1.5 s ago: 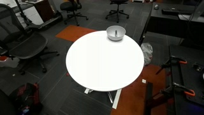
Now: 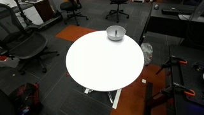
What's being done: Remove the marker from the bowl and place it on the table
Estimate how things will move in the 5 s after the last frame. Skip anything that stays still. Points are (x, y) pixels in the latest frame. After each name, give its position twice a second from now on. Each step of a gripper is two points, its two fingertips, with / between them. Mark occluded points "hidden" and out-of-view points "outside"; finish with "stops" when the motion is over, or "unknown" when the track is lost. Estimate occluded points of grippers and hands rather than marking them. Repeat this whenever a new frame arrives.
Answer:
gripper: outside outside (123, 9)/(111, 8) (122, 19)/(111, 17) (123, 24)/(112, 22) (121, 26)/(111, 26) (121, 29)/(112, 29) (121, 31)/(112, 31) (121, 33)/(113, 33) (118, 34)/(115, 34) (117, 34)/(115, 34)

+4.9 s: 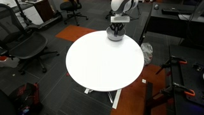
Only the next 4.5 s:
teal marker: (116, 33) (115, 27) (113, 15) (109, 13) (106, 25) (103, 35) (100, 42) (97, 49) (96, 54) (96, 57)
gripper: (117, 34)/(115, 34) (116, 25)/(114, 25) (113, 10)/(111, 10) (106, 10)/(104, 11) (104, 24)/(103, 26) (101, 34)/(100, 36) (98, 41)/(97, 43) (96, 48)/(95, 50) (95, 51)/(94, 54) (92, 34)/(88, 41)

